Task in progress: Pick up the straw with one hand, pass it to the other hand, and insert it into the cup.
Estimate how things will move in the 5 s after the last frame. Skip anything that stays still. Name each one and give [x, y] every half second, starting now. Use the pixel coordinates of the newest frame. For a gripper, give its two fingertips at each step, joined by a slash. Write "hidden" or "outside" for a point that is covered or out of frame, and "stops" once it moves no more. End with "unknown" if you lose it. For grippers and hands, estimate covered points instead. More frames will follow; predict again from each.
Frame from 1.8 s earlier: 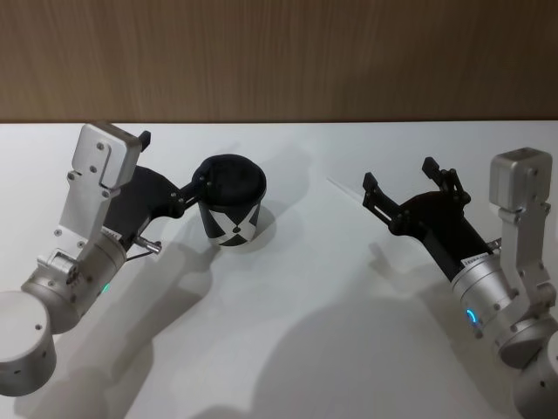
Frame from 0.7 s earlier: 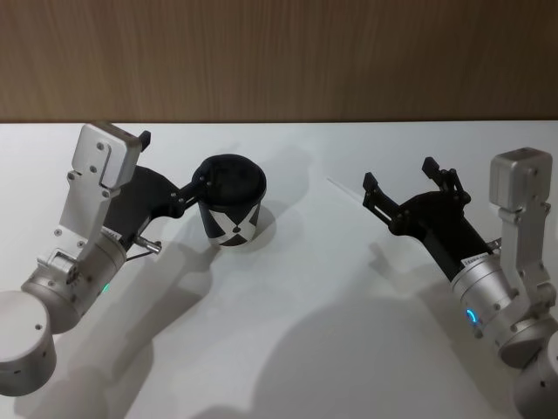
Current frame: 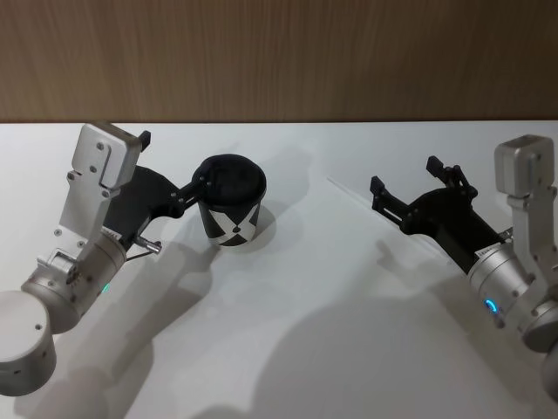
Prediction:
white straw: [387, 217] [387, 217] [387, 217] [387, 217] [387, 217] [387, 217] [387, 217] [387, 217] [387, 217] [387, 215] [383, 173]
robot's right gripper: [376, 181]/[431, 160] [382, 190]/[433, 170] [391, 193]/[438, 172] [393, 202]/[436, 177] [396, 215]/[437, 188] [396, 226]/[436, 199] [394, 232]/[433, 205] [398, 232]/[421, 215] [406, 232]/[412, 227] [408, 229]/[409, 228] [406, 191]/[407, 190]

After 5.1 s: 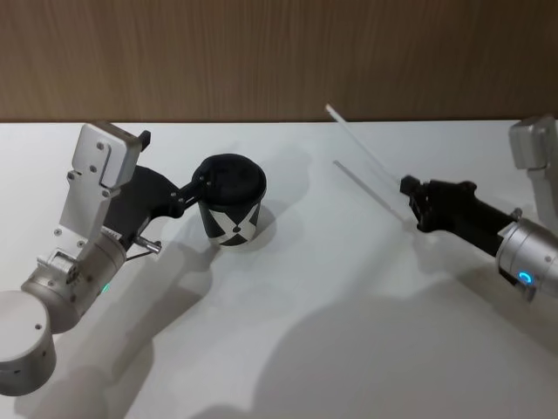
white straw: [382, 163] [350, 111] [295, 89] [269, 83] [263, 82] stops
robot's left gripper: [148, 134]/[206, 164] [148, 134]/[206, 164] [148, 134]/[206, 164] [148, 134]/[206, 164] [148, 133]/[206, 163] [154, 110]/[214, 141] [167, 85]/[226, 117] [170, 72]/[223, 100] [179, 68]/[223, 85] [202, 65]/[239, 75] [216, 59]/[249, 65]
robot's right gripper: [404, 181]/[405, 180] [374, 138]/[376, 137] [320, 120]/[322, 119] [299, 118]/[301, 117] [295, 117]/[296, 116] stops

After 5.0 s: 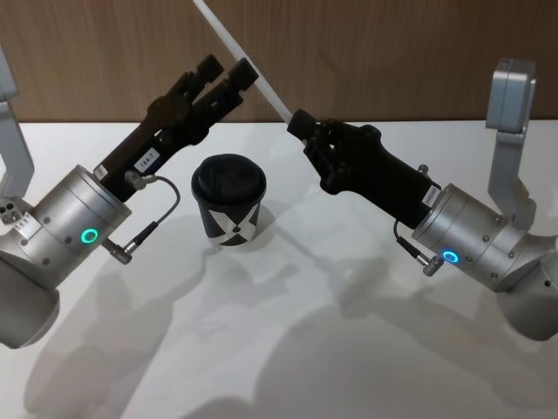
white straw: [260, 81] [260, 81] [260, 81] [260, 81] [260, 81] [258, 81] [251, 81] [242, 81] [233, 80] [224, 82] [216, 85]
robot's left gripper: [216, 59]/[249, 65] [228, 54]/[259, 56] [236, 50]/[265, 50] [241, 48]/[269, 47] [248, 46]/[269, 46] [252, 47]/[259, 47] [252, 49]/[253, 49] [251, 48]/[252, 48] [240, 48]/[241, 49] [214, 46]/[215, 47] [215, 54]/[216, 55]
robot's right gripper: [293, 117]/[295, 116] [293, 117]/[295, 116] [293, 117]/[295, 116] [293, 117]/[295, 116] [293, 117]/[295, 116] [293, 117]/[295, 116] [293, 117]/[295, 116] [282, 120]/[297, 108] [272, 128]/[305, 100] stops

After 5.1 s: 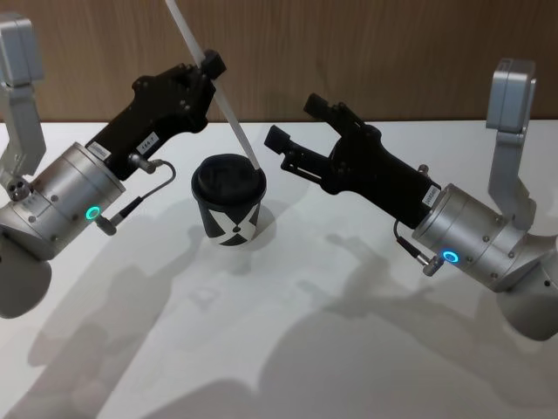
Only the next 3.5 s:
white straw: [214, 86] [218, 89] [221, 93] [226, 99] [239, 130] [253, 166] stops
robot's left gripper: [215, 56]/[217, 56] [221, 63]/[223, 63] [226, 68]/[228, 69] [232, 76]/[234, 77] [236, 83]/[244, 88] [224, 87]/[256, 104] [201, 98]/[254, 125] [191, 109]/[245, 136]
robot's right gripper: [270, 132]/[309, 99] [270, 132]/[309, 99] [270, 132]/[309, 99] [270, 132]/[309, 99] [270, 132]/[309, 99] [270, 132]/[309, 99] [271, 143]/[311, 109] [289, 157]/[329, 124]

